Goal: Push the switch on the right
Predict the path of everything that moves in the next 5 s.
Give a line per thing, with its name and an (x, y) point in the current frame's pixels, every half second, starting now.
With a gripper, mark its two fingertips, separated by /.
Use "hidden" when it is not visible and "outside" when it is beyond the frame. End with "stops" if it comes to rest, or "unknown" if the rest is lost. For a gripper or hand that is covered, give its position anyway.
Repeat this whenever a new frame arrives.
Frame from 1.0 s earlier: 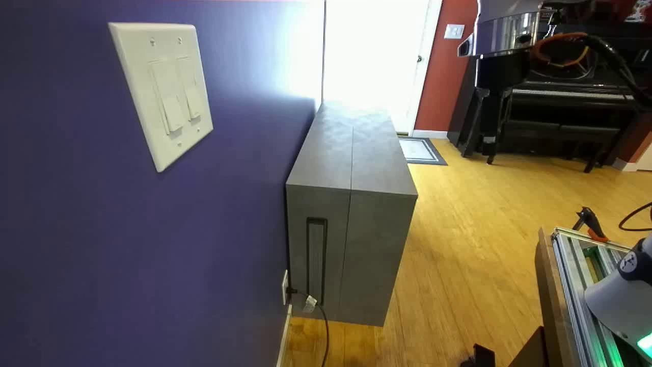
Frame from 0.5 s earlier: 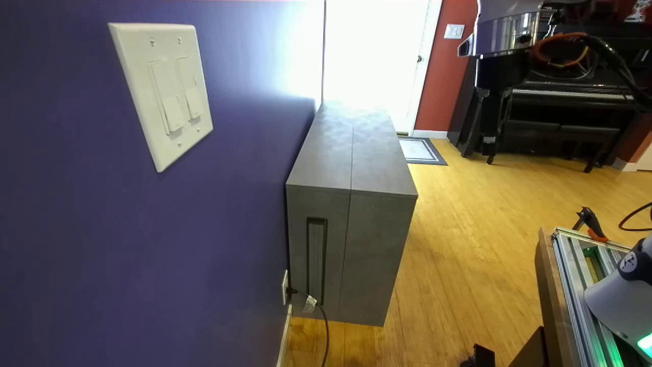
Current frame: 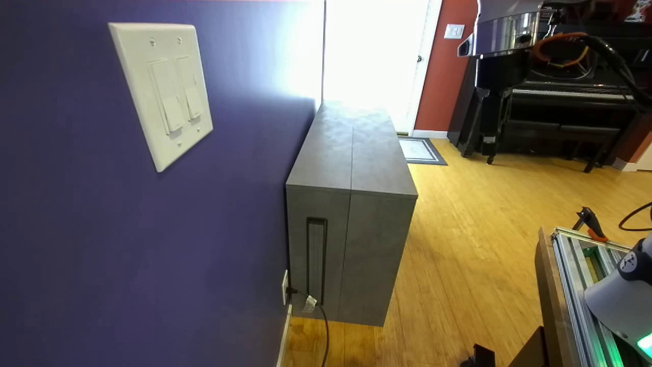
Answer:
gripper: (496, 142)/(488, 155) (481, 134)/(472, 141) (424, 110)/(420, 99) (358, 115)/(361, 104) (331, 112)/(332, 107) (322, 108)/(322, 108) (268, 109)/(268, 109) (225, 112)/(225, 112) (201, 103)/(200, 103) (227, 126)/(226, 126) (328, 88)/(327, 87)

